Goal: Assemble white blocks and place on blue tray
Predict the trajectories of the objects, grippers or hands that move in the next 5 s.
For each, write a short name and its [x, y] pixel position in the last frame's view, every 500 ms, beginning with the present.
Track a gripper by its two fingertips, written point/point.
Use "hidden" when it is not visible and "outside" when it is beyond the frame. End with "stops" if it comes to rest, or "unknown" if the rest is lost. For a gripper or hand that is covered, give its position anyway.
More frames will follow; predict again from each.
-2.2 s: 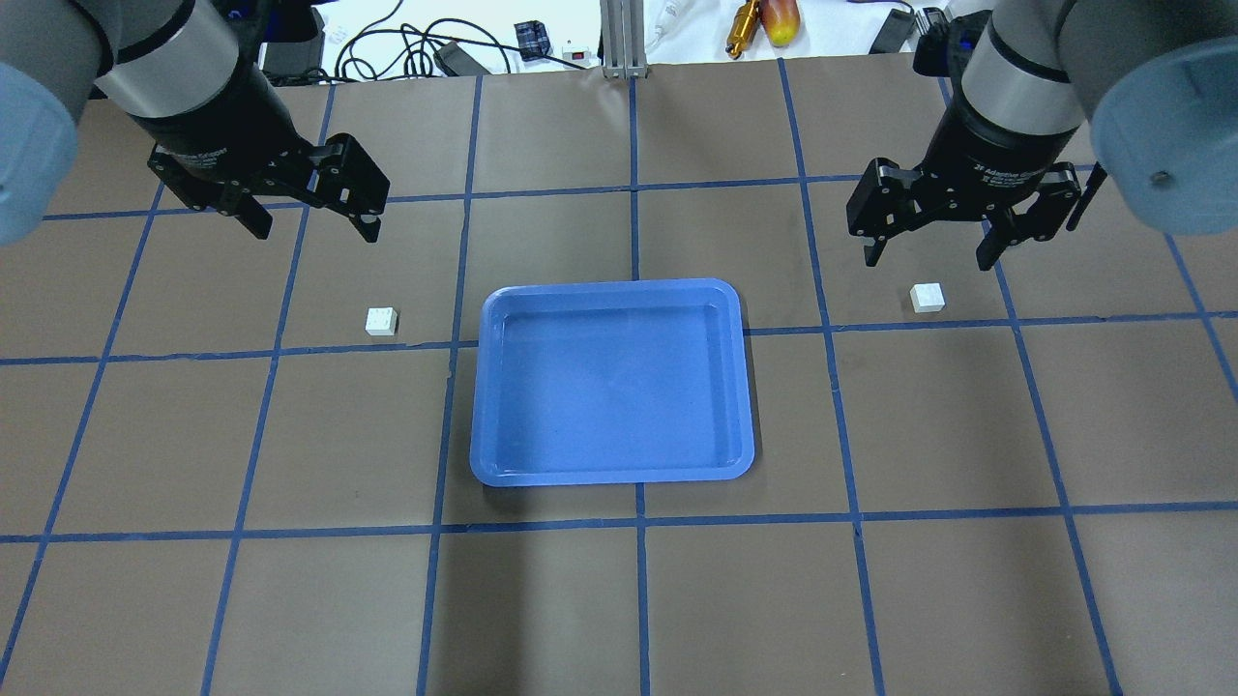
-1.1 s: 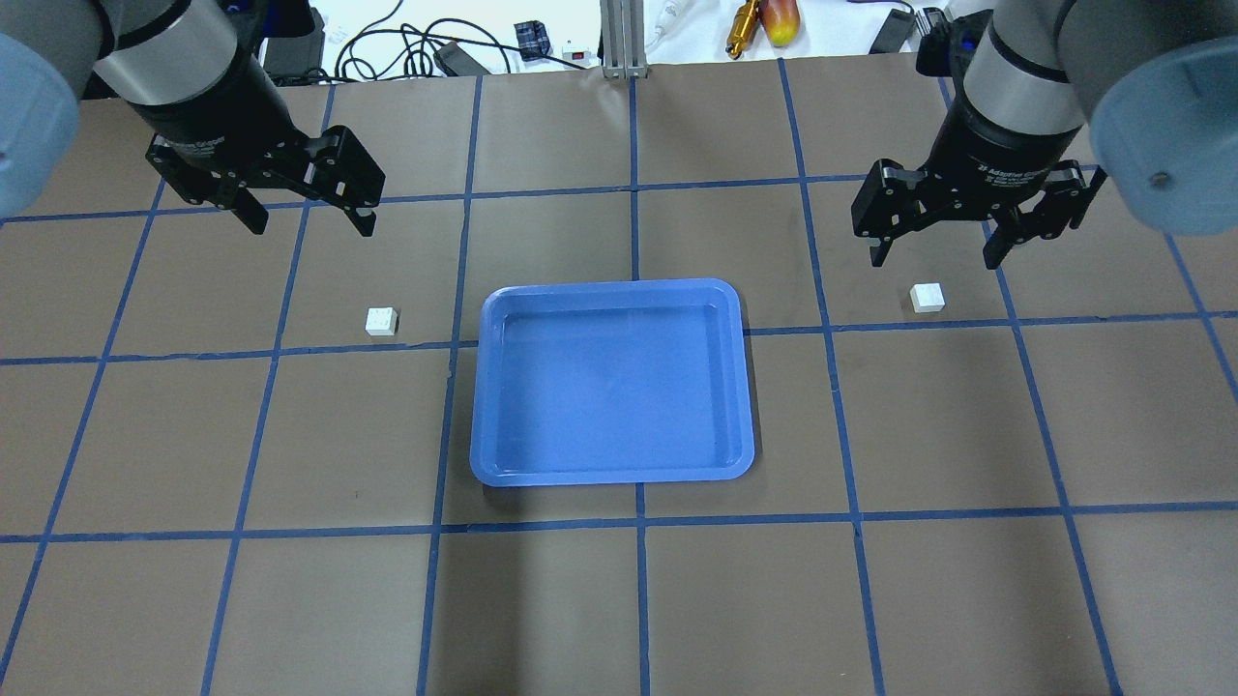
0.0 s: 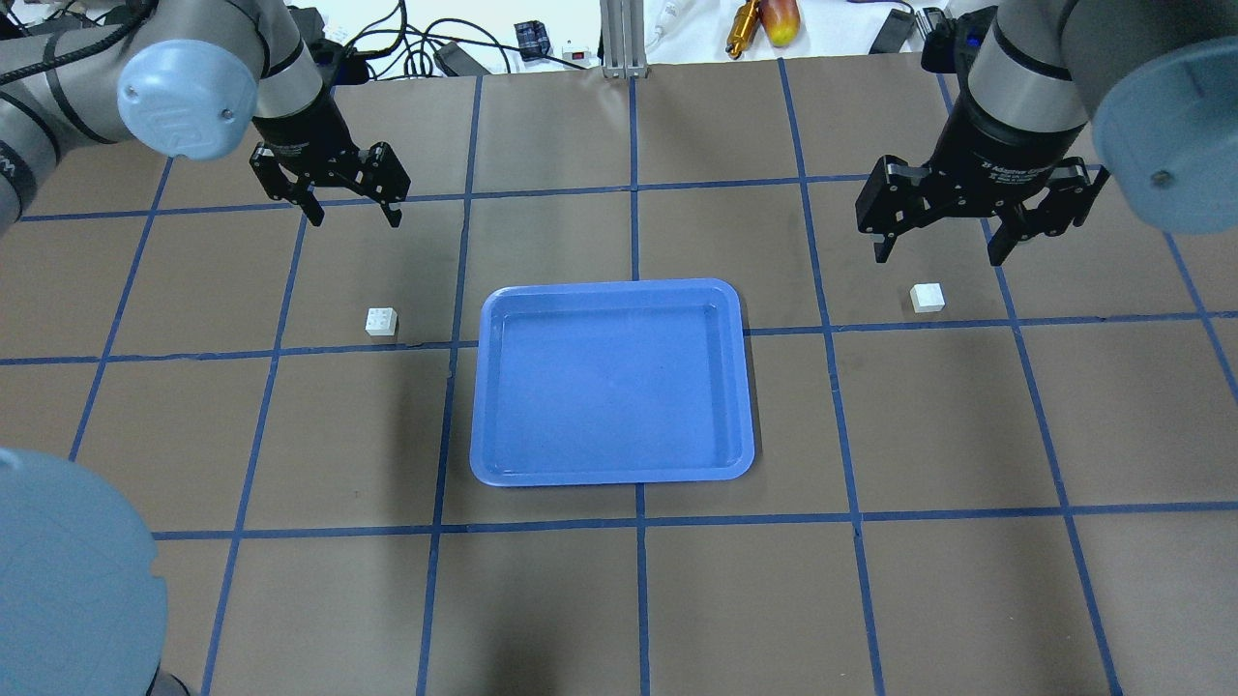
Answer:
small white block: [381, 323] [381, 323] [381, 323] [381, 323] [381, 323] [381, 323] [379, 323] [398, 320] [447, 313] [496, 306] [535, 323]
robot's left gripper: [324, 223]/[395, 223] [320, 270]/[385, 274] [334, 309]/[396, 312] [342, 313]/[403, 316] [347, 319]/[403, 322] [348, 319]/[403, 322] [352, 321]/[402, 322] [365, 321]/[393, 322] [371, 297]/[395, 298] [460, 292]/[486, 291] [566, 357]/[593, 355]
robot's right gripper: [882, 256]/[986, 259] [904, 243]/[1000, 241] [956, 224]/[1026, 197] [983, 230]/[1020, 180] [995, 247]/[1011, 193] [996, 260]/[993, 205] [977, 283]/[967, 228] [966, 287]/[955, 233] [959, 298]/[940, 244] [949, 311]/[930, 259] [944, 311]/[928, 269]

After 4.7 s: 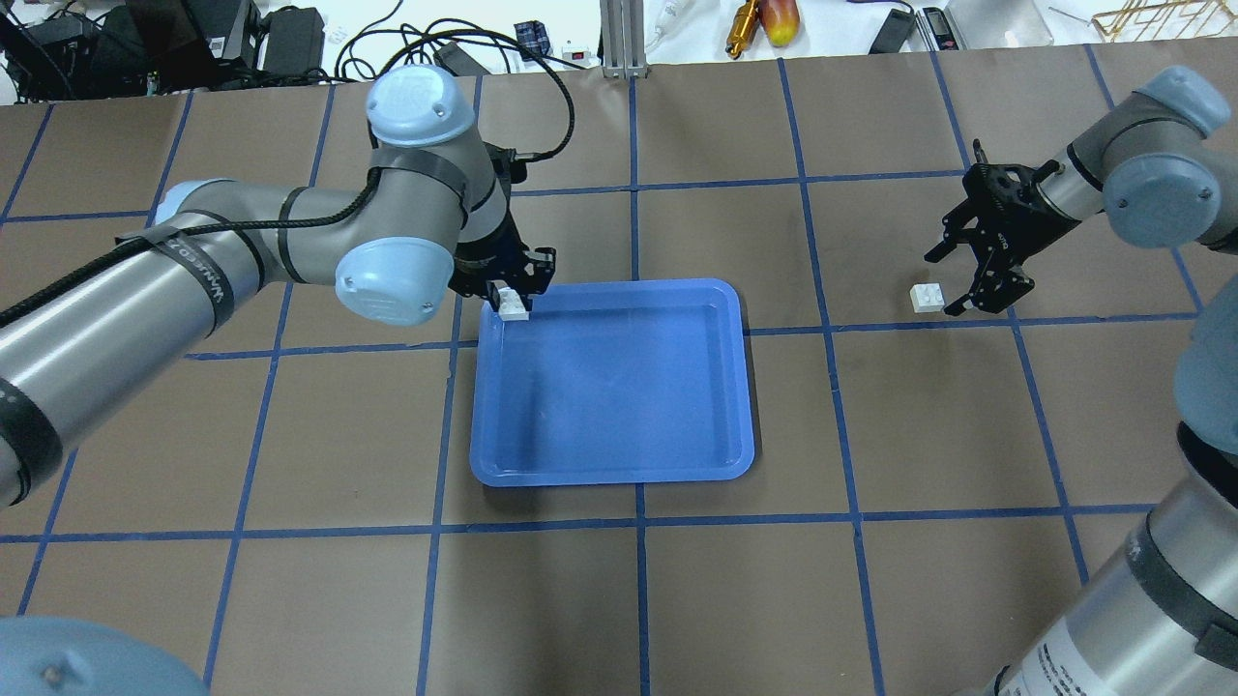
small white block: [511, 304] [546, 331] [581, 359] [607, 377] stops
small white block: [927, 298] [924, 294] [921, 291] [919, 284] [872, 269] [808, 253] [727, 282] [685, 328] [658, 357] [644, 372] [637, 376]
robot's left gripper: [498, 305]/[525, 304] [582, 377]/[608, 374] [595, 388]/[621, 385] [596, 376]/[622, 374] [593, 381]/[620, 378] [572, 368]/[624, 362] [530, 352]/[584, 342] [544, 361]/[567, 357] [557, 366]/[561, 365] [568, 372]/[570, 372] [575, 377]/[577, 377]
robot's right gripper: [947, 312]/[929, 262] [941, 308]/[928, 274] [936, 300]/[928, 280] [932, 286]/[924, 265] [883, 267]/[876, 246] [804, 263]/[799, 241] [741, 294]/[737, 272] [693, 344]/[692, 321] [670, 372]/[669, 349] [658, 385]/[657, 362] [649, 390]/[648, 368]

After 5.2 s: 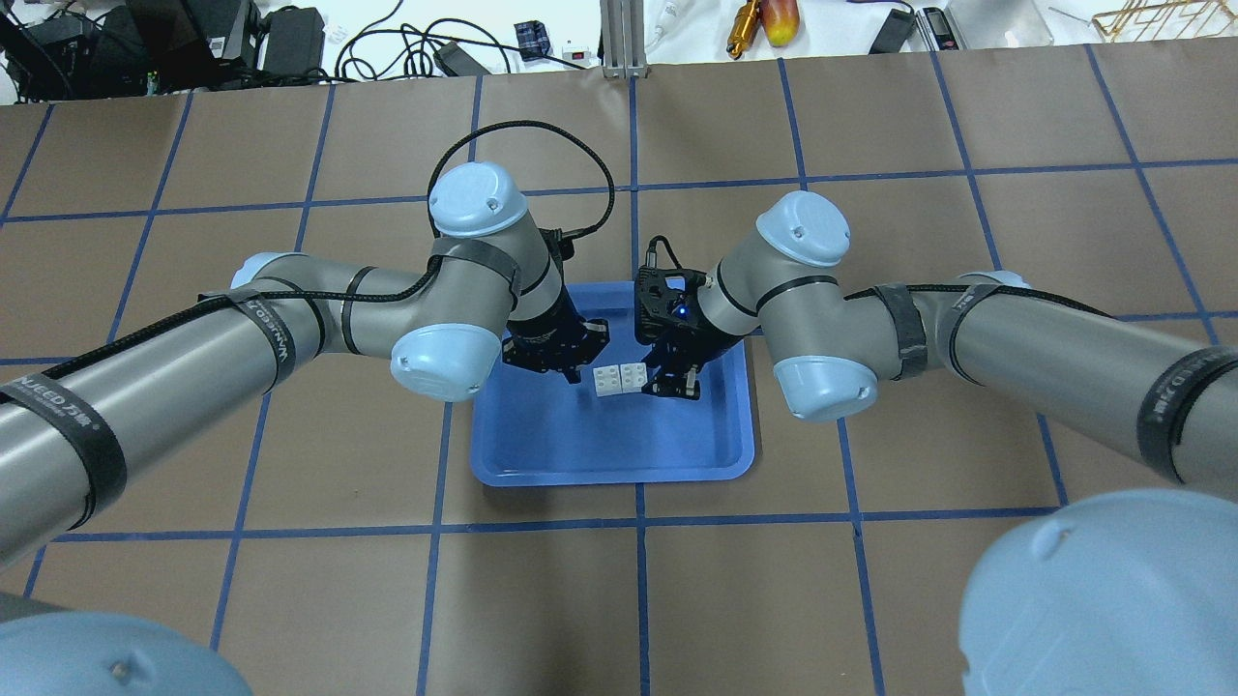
robot's left gripper: [576, 377]/[577, 377] [578, 378]/[579, 378] [578, 378]/[580, 378] [582, 380]/[584, 380] [591, 383]/[593, 383] [589, 367]/[592, 367] [515, 274]/[524, 272] [398, 188]/[416, 188] [323, 159]/[379, 162] [277, 163]/[376, 173] [276, 199]/[373, 213]
robot's right gripper: [647, 391]/[647, 368] [645, 392]/[645, 369] [644, 402]/[645, 357] [659, 381]/[673, 322] [692, 335]/[735, 292] [740, 269]/[808, 250] [802, 229]/[890, 230] [865, 228]/[969, 236] [891, 241]/[1000, 252] stops

